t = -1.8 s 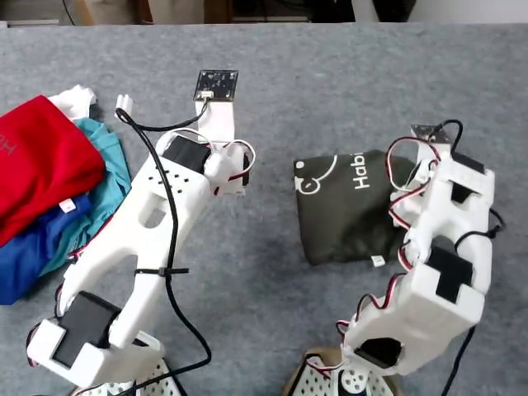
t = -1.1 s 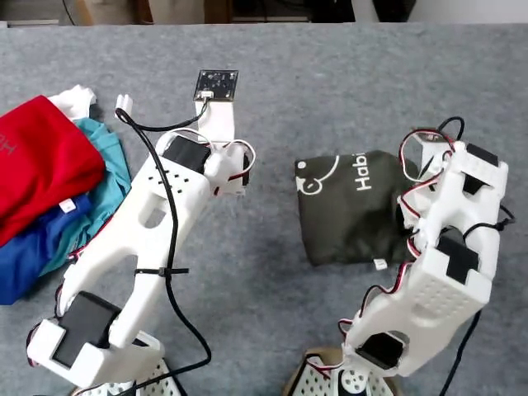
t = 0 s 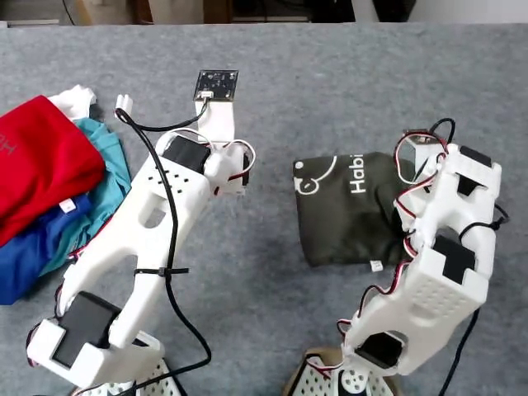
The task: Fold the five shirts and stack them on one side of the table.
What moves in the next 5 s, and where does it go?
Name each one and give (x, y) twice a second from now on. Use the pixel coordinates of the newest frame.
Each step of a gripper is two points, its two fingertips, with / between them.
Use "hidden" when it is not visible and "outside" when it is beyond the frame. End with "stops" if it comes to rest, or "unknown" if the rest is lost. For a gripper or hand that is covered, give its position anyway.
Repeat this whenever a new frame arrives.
dark green shirt: (363, 209) (381, 178) (399, 171) (414, 173) stops
red shirt: (41, 165) (41, 165) (41, 165) (41, 165) (43, 164) (45, 164) (62, 167) (178, 202) (265, 253) (258, 251) (258, 251)
left gripper: (229, 180)/(243, 181) (229, 180)/(243, 181) (218, 177)/(235, 178) (198, 174)/(218, 175) (139, 182)/(155, 184) (79, 190)/(91, 193) (45, 192)/(53, 196) (164, 172)/(176, 175) (201, 233)/(233, 241) (49, 217)/(80, 213) (34, 252)/(63, 247)
right gripper: (399, 220)/(409, 220) (424, 172)/(433, 172) (446, 163)/(455, 163) (465, 165)/(474, 165) (471, 155)/(484, 156) (478, 146)/(494, 147) (485, 136)/(504, 137) (488, 128)/(508, 129) (438, 135)/(463, 130) (277, 191)/(291, 169) (221, 215)/(233, 196)

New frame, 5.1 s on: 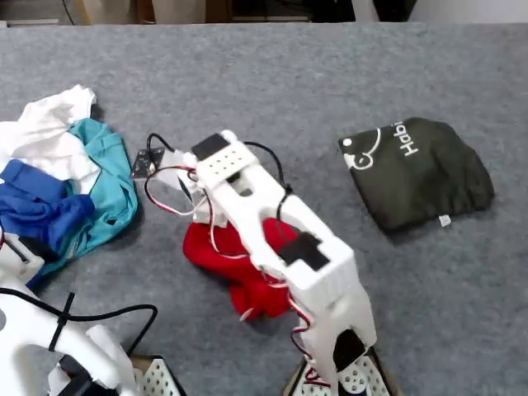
red shirt: (258, 251) (247, 221) (206, 163) (241, 171) (296, 199) (319, 211) (318, 214) stops
left gripper: (30, 261)/(59, 257) (30, 261)/(59, 257) (30, 261)/(59, 257) (37, 255)/(66, 253) (88, 234)/(120, 237) (160, 225)/(192, 235) (190, 246)/(216, 269) (198, 248)/(207, 262) (198, 248)/(205, 258) stops
right gripper: (206, 221)/(218, 203) (201, 155)/(209, 146) (197, 75)/(206, 66) (309, 88)/(317, 81) (410, 165)/(417, 161) (439, 222)/(446, 219) (424, 245)/(432, 242) (422, 249)/(429, 247) stops

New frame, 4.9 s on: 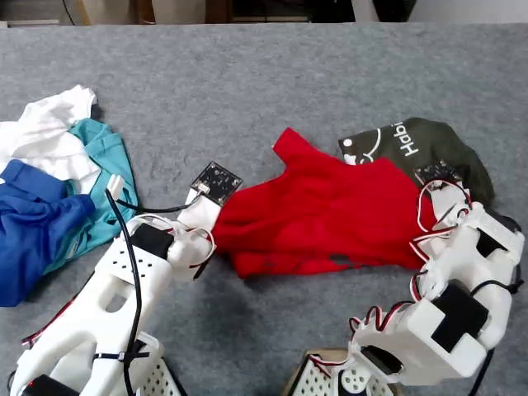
red shirt: (318, 215) (316, 215) (314, 215) (314, 215) (314, 215) (314, 215) (314, 215) (314, 215) (314, 215) (297, 211) (267, 219)
left gripper: (199, 249)/(205, 258) (194, 243)/(202, 255) (190, 238)/(215, 248) (185, 234)/(223, 237) (185, 235)/(225, 241) (190, 240)/(223, 259) (193, 247)/(204, 280) (202, 250)/(207, 266) (208, 237)/(213, 243) (195, 231)/(200, 238) (128, 236)/(132, 243)
right gripper: (422, 249)/(429, 247) (416, 240)/(424, 237) (408, 239)/(417, 236) (405, 241)/(413, 238) (405, 241)/(413, 238) (405, 241)/(413, 238) (405, 241)/(413, 238) (405, 241)/(413, 238) (405, 241)/(413, 238) (389, 227)/(397, 224) (353, 253)/(361, 248)

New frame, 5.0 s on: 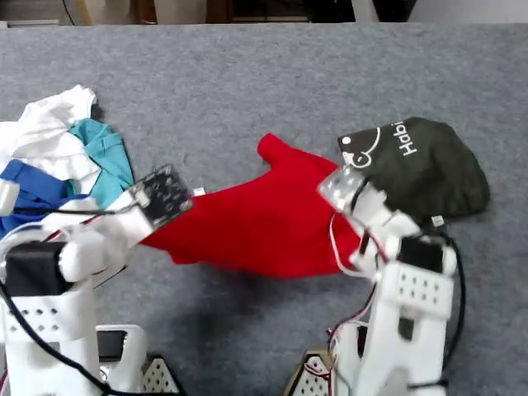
red shirt: (267, 219) (256, 234) (254, 238) (252, 239) (252, 239) (245, 233) (237, 224) (229, 216) (228, 215) (229, 212) (230, 210)
left gripper: (128, 236)/(132, 243) (93, 283)/(98, 289) (88, 299)/(93, 305) (85, 305)/(90, 312) (84, 306)/(90, 314) (81, 302)/(87, 310) (77, 298)/(84, 305) (73, 293)/(80, 300) (87, 274)/(92, 282) (90, 270)/(96, 277) (92, 271)/(97, 278)
right gripper: (353, 253)/(361, 248) (352, 251)/(369, 230) (280, 175)/(295, 152) (251, 185)/(266, 160) (244, 182)/(253, 169) (245, 169)/(252, 160) (246, 154)/(253, 146) (247, 139)/(254, 133) (255, 174)/(265, 158) (268, 180)/(282, 158) (276, 171)/(290, 148)

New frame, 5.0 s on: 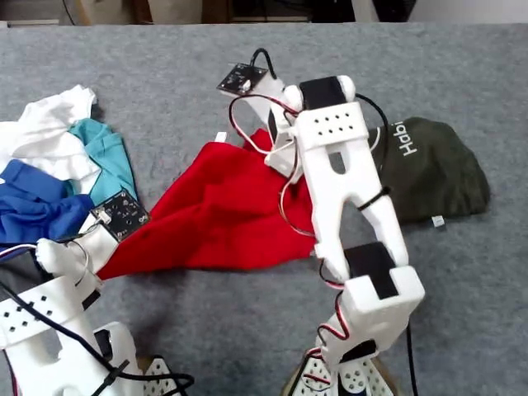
red shirt: (230, 210) (230, 210) (230, 210) (230, 210) (230, 210) (234, 184) (264, 164) (309, 215) (309, 261) (310, 222) (254, 178)
left gripper: (92, 271)/(97, 278) (92, 271)/(97, 278) (92, 271)/(97, 278) (92, 271)/(97, 278) (92, 271)/(97, 278) (70, 232)/(78, 237) (26, 198)/(35, 201) (0, 238)/(7, 243) (5, 248)/(25, 255) (24, 225)/(42, 230) (64, 140)/(77, 145)
right gripper: (276, 171)/(290, 148) (269, 191)/(285, 167) (267, 196)/(282, 172) (268, 193)/(279, 177) (269, 190)/(276, 181) (289, 140)/(297, 133) (391, 91)/(397, 84) (526, 131)/(526, 128) (526, 206)/(526, 206) (501, 112)/(502, 112) (365, 56)/(372, 51)

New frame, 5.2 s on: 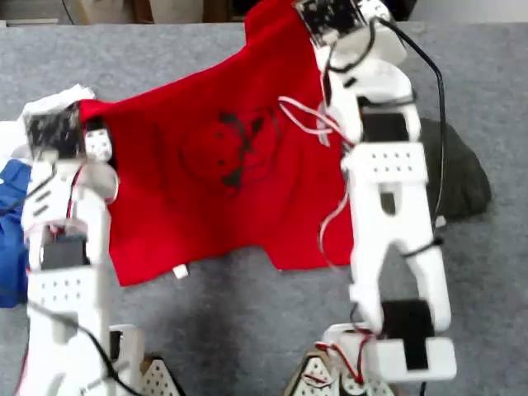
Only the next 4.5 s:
red shirt: (231, 161) (231, 172) (238, 192) (239, 201) (237, 202) stops
left gripper: (79, 106)/(91, 111) (84, 109)/(96, 113) (105, 167)/(116, 170) (118, 221)/(129, 224) (120, 255)/(129, 258) (119, 260)/(129, 262) (118, 265)/(129, 267) (115, 252)/(129, 254) (111, 235)/(130, 236) (106, 218)/(130, 218)
right gripper: (310, 33)/(320, 26) (314, 55)/(323, 48) (327, 118)/(335, 111) (333, 177)/(340, 171) (332, 229)/(340, 223) (331, 247)/(339, 240) (330, 264)/(338, 257) (328, 241)/(338, 230) (326, 208)/(338, 192) (323, 175)/(339, 154)

